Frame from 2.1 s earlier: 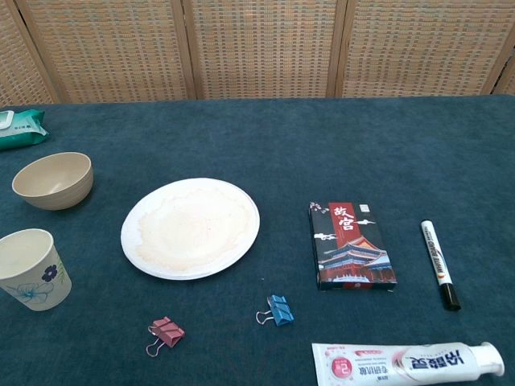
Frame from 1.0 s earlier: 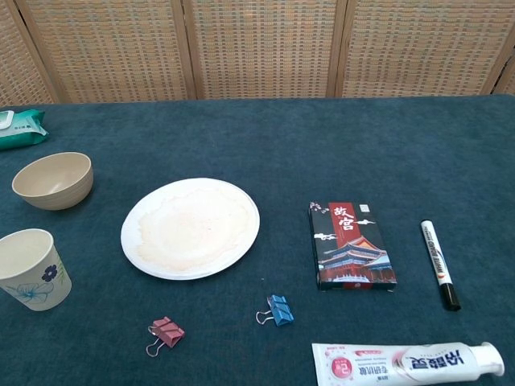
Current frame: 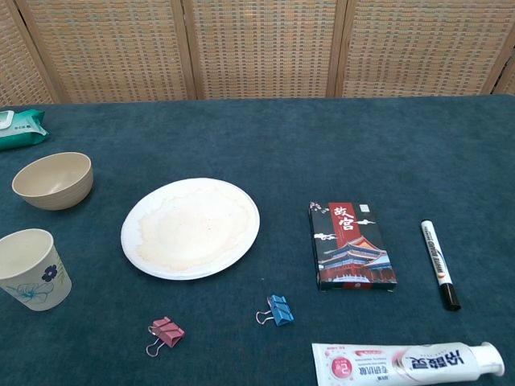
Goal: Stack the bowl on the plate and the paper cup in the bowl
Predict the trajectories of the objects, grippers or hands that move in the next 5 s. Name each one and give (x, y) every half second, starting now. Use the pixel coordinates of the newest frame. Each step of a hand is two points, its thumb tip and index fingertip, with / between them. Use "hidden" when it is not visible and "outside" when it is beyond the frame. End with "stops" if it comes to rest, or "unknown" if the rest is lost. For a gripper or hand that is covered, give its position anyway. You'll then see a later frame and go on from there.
beige bowl: (53, 181) (53, 181) (53, 181) (53, 181) (54, 180) (50, 159) (90, 138) (162, 151) (193, 181) (193, 196) (186, 206)
five-fingered robot hand: outside (0, 179)/(3, 144) (1, 204)/(9, 173) (12, 204)/(30, 184) (27, 199)/(30, 193) (26, 175)/(27, 169) (63, 152)/(65, 145) (132, 166)/(134, 158) (163, 198)/(165, 191) (163, 210)/(165, 204) (151, 213)/(160, 197)

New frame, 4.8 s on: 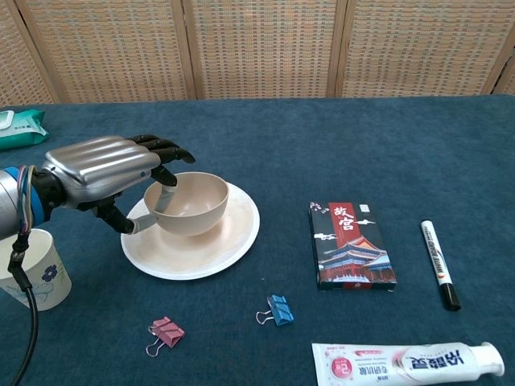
floral paper cup: (30, 269) (30, 269) (30, 269) (30, 269) (30, 269) (30, 269) (30, 269) (31, 268) (35, 232) (70, 181) (150, 169)
five-fingered robot hand: (157, 217)/(159, 211) (143, 207)/(163, 176) (95, 182)/(125, 134) (35, 155)/(66, 103) outside outside (0, 277)/(0, 240) (0, 278)/(1, 261) (8, 249)/(5, 240) (44, 198)/(40, 189) (130, 182)/(129, 172)

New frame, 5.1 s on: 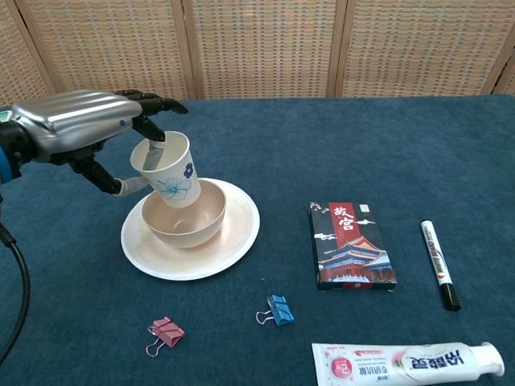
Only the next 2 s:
floral paper cup: (167, 168) (189, 195) (183, 204) stops
five-fingered robot hand: (149, 180)/(148, 170) (172, 208)/(173, 199) (160, 226)/(187, 187) (132, 187)/(173, 107) outside

